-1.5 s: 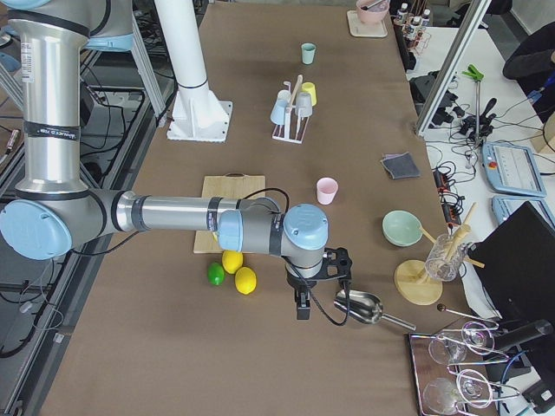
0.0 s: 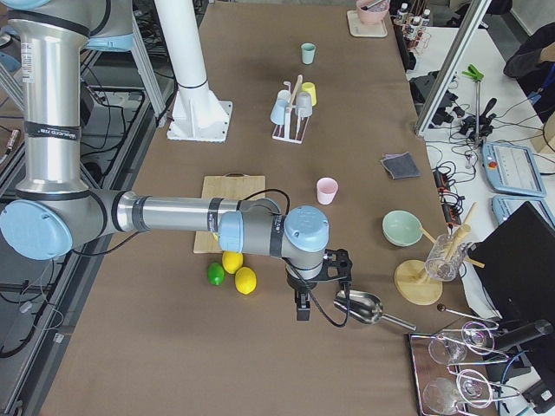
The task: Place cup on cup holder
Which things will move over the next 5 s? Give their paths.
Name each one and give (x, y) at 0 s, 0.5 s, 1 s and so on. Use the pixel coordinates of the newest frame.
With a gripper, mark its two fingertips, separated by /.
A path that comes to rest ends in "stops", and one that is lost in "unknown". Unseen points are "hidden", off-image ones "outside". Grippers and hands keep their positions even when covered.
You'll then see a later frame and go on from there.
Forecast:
robot's left gripper: outside outside outside/(319, 4) (322, 10)/(320, 20) (328, 12)/(325, 24) (326, 25)/(320, 35) (326, 35)/(318, 43) (324, 42)/(315, 49) (320, 45)/(310, 52) (317, 49)/(306, 55) (317, 50)/(305, 55)
robot's right gripper: (300, 280)/(302, 313) (304, 275)/(306, 307) (328, 248)/(332, 279) (347, 203)/(354, 228) (351, 181)/(360, 202) (366, 175)/(373, 194) (366, 176)/(371, 195) (356, 176)/(361, 194) (348, 176)/(355, 195) (339, 178)/(345, 197) (337, 182)/(344, 200)

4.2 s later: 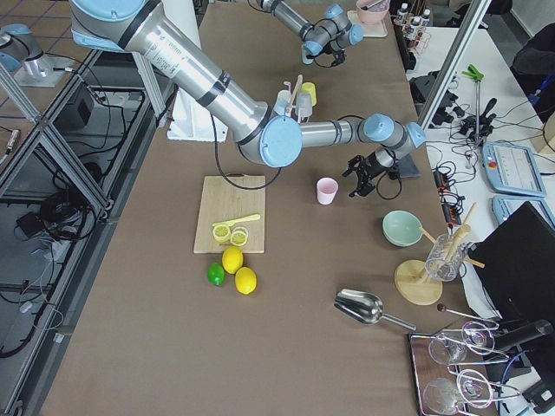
robot's right gripper: (343, 176)/(349, 195) (338, 180)/(344, 199) (336, 182)/(344, 200) (332, 183)/(341, 201) (328, 186)/(337, 203) (325, 185)/(335, 203) (322, 186)/(332, 203) stops

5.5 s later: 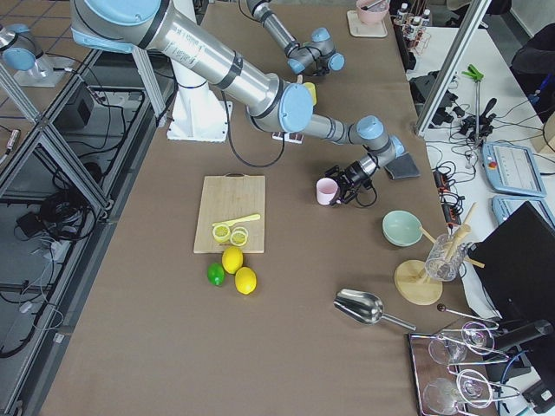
pink cup: (327, 191) (327, 191) (327, 191) (327, 190) (328, 188) (341, 171) (357, 152) (352, 144) (347, 136) (353, 132) (356, 124)
mint green cup: hidden hidden hidden (310, 43) (310, 38) (303, 42) (295, 47) (286, 53) (277, 60) (277, 64) (280, 65)
robot's left gripper: (312, 45)/(302, 47) (319, 37)/(308, 40) (310, 37)/(301, 43) (312, 39)/(302, 45) (312, 38)/(304, 42) (314, 40)/(305, 45) (301, 46)/(292, 53) (288, 51)/(279, 58) (283, 59)/(274, 66) (283, 65)/(274, 72) (287, 64)/(279, 72)
robot's right gripper: (319, 187)/(329, 204) (318, 187)/(329, 204) (318, 187)/(328, 204) (318, 189)/(327, 204) (320, 189)/(327, 201) (332, 175)/(340, 187) (350, 152)/(360, 164) (353, 136)/(366, 147) (347, 135)/(359, 146) (356, 127)/(368, 138) (359, 114)/(373, 123)

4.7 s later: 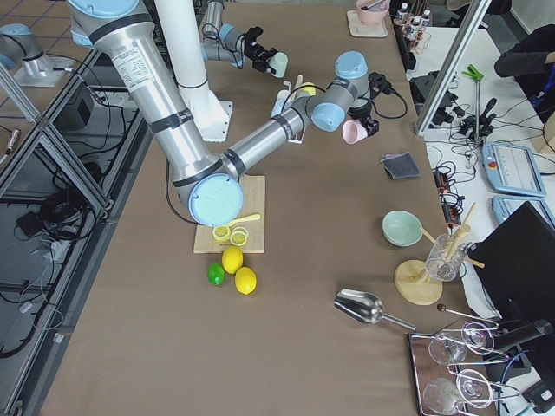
pink cup: (356, 131) (356, 121) (356, 112) (344, 104) (336, 99) (330, 96) (324, 94) (317, 93) stops
mint green cup: (277, 65) (281, 65) (284, 65) (288, 69) (289, 71) (289, 71) (289, 72) (287, 79) (284, 89) stops
robot's left gripper: (284, 64)/(276, 71) (288, 64)/(279, 71) (291, 65)/(282, 73) (295, 69)/(286, 76) (295, 72)/(286, 80) (295, 72)/(286, 79) (295, 72)/(286, 79) (294, 74)/(285, 80) (295, 71)/(282, 81) (296, 63)/(283, 73) (303, 42)/(291, 54)
robot's right gripper: (358, 123)/(370, 134) (359, 111)/(372, 119) (355, 103)/(369, 111) (341, 95)/(354, 104) (330, 83)/(343, 92) (324, 80)/(337, 89) (321, 80)/(334, 89) (315, 83)/(328, 92) (305, 83)/(318, 90) stops

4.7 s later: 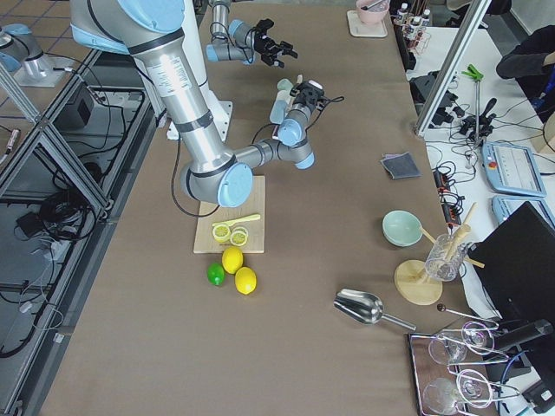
pink cup: (313, 93) (313, 93) (313, 94) (312, 94) (311, 98) (309, 99) (307, 100) (306, 101) (306, 102) (305, 103) (305, 106)
robot's left gripper: (297, 55)/(284, 64) (306, 45)/(294, 56) (318, 49)/(308, 58) (330, 32)/(326, 41) (329, 8)/(334, 15) outside outside outside outside outside outside

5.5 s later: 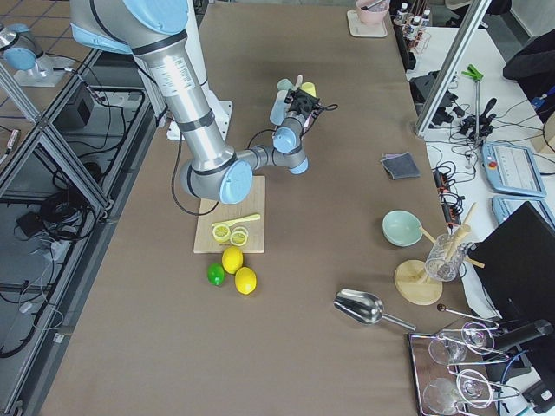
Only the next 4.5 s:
robot's right gripper: (300, 88)/(318, 98) (303, 87)/(322, 97) (334, 84)/(352, 96) (365, 98)/(380, 113) (359, 135)/(369, 149) (328, 179)/(335, 195) (318, 214)/(326, 233) (316, 251)/(319, 278) (319, 257)/(317, 286) (317, 259)/(316, 288)

